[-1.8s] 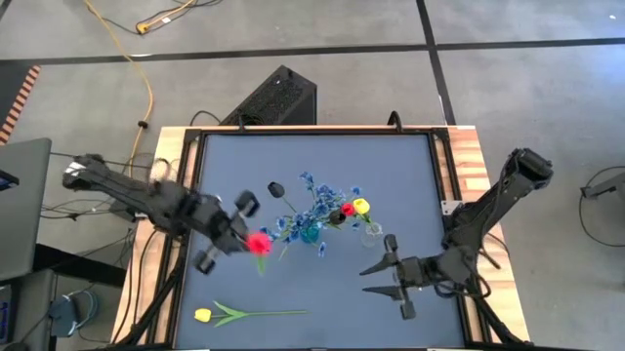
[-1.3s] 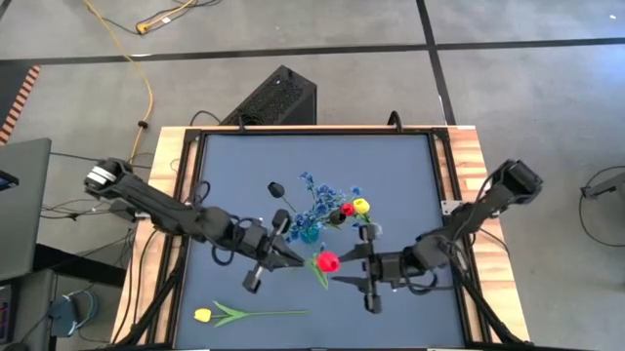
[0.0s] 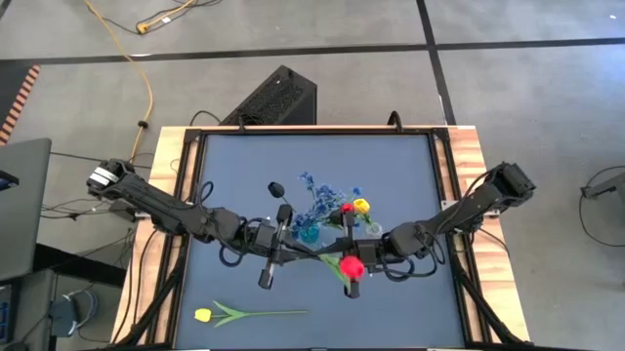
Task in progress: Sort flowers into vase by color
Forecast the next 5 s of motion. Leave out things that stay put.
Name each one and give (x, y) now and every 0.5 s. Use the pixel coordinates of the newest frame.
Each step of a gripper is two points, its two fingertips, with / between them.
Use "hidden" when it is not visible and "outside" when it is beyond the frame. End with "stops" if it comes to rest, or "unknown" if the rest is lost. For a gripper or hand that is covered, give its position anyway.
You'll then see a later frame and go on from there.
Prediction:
red tulip: (341, 266) (386, 245) (409, 207) (411, 204) (401, 207) (386, 213) (386, 220) (389, 231) (379, 238) stops
robot's left gripper: (314, 255)/(314, 255) (292, 238)/(289, 247) (276, 218)/(276, 227) (269, 212)/(269, 220) (259, 199)/(261, 207) (251, 199)/(254, 205) (256, 209)/(259, 215) (257, 224)/(259, 230) (256, 242)/(256, 248) (256, 300)/(254, 307) (250, 313)/(248, 321)
robot's right gripper: (312, 256)/(312, 255) (363, 243)/(363, 242) (398, 207)/(398, 206) (398, 204)/(398, 203) (388, 204)/(389, 203) (380, 211)/(382, 208) (376, 228)/(380, 213) (381, 227)/(385, 212) (397, 233)/(404, 222) (394, 260)/(398, 246) (390, 271)/(395, 257)

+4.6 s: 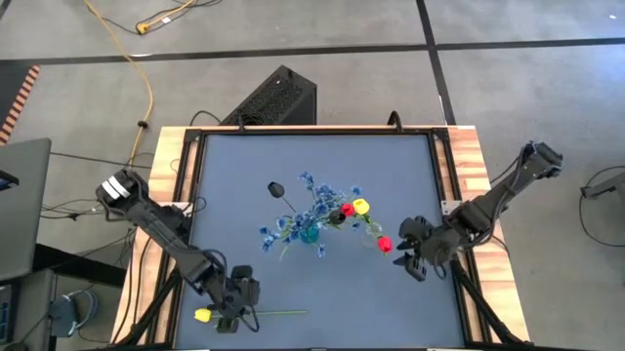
yellow tulip: (234, 314) (234, 314) (234, 314) (235, 314) (244, 295) (252, 294) (260, 299) (266, 304) (269, 310) (271, 315) (278, 312)
robot's left gripper: (252, 305)/(251, 312) (251, 312)/(250, 319) (253, 313)/(252, 320) (252, 311)/(251, 312) (264, 294)/(264, 294) (273, 294)/(273, 294) (276, 292)/(276, 292) (287, 295)/(287, 295) (298, 298)/(298, 298) (299, 298)/(299, 298) (300, 292)/(301, 296)
robot's right gripper: (394, 263)/(398, 250) (390, 271)/(394, 257) (386, 265)/(389, 250) (388, 267)/(391, 252) (396, 278)/(398, 263) (398, 289)/(397, 272) (379, 313)/(370, 296) (339, 300)/(334, 287) (318, 288)/(315, 275) (317, 283)/(316, 279) (334, 288)/(334, 288)

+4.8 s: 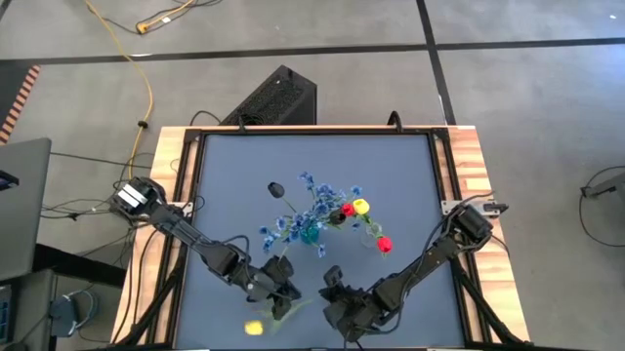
red tulip: (380, 239) (380, 239) (380, 239) (379, 239) (379, 239) (379, 239) (379, 239) (381, 238) (390, 231) stops
yellow tulip: (272, 318) (285, 303) (293, 290) (294, 280) (295, 271) (296, 266) (303, 287) (333, 290) (369, 256) (393, 214) (415, 177)
robot's left gripper: (300, 295)/(300, 296) (298, 286)/(297, 292) (312, 290)/(311, 297) (315, 289)/(314, 295) (318, 283)/(318, 283) (318, 280)/(318, 280) (317, 287)/(316, 293) (288, 311)/(280, 323) (272, 259)/(269, 272) (271, 240)/(269, 252) (271, 241)/(269, 252)
robot's right gripper: (320, 292)/(320, 291) (345, 298)/(345, 298) (332, 291)/(332, 290) (321, 287)/(321, 286) (318, 295)/(316, 280) (317, 292)/(315, 281) (319, 296)/(319, 295) (350, 306)/(350, 305) (389, 266)/(389, 266) (398, 253)/(398, 252) (424, 223)/(423, 222)

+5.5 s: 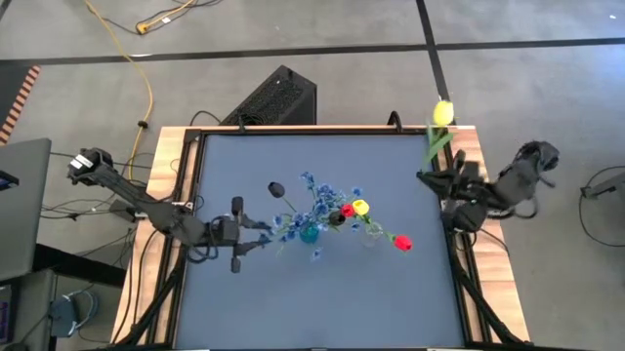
yellow tulip: (436, 139) (408, 151) (397, 160) (389, 163) (378, 174) (375, 184) (369, 194) (368, 200) stops
robot's left gripper: (272, 230)/(272, 241) (271, 242)/(268, 254) (244, 194)/(246, 205) (249, 204)/(251, 213) (249, 205)/(251, 214) (249, 204)/(250, 213) (249, 204)/(250, 213) (249, 206)/(250, 215) (248, 204)/(249, 213) (247, 192)/(248, 201) (241, 182)/(243, 190)
robot's right gripper: (417, 175)/(417, 174) (393, 190)/(393, 189) (385, 195)/(385, 195) (378, 199)/(378, 198) (372, 208)/(372, 207) (373, 213)/(373, 212) (372, 216)/(374, 211) (382, 208)/(386, 197) (391, 166)/(396, 159) (393, 143)/(393, 143) (399, 162)/(399, 162)

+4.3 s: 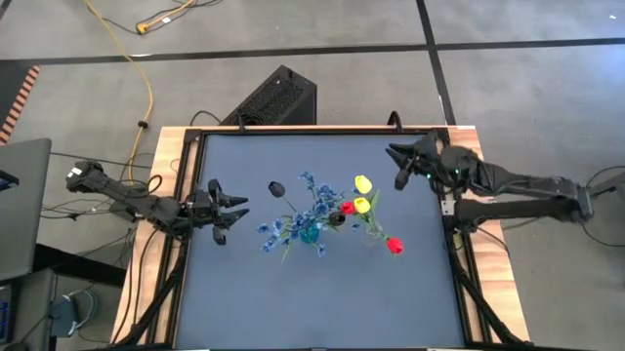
robot's left gripper: (248, 202)/(249, 211) (243, 184)/(244, 193) (241, 186)/(242, 194) (245, 191)/(246, 199) stops
robot's right gripper: (385, 150)/(389, 146) (398, 155)/(398, 155) (404, 168)/(404, 168) (394, 184)/(394, 184) (391, 193)/(391, 192) stops

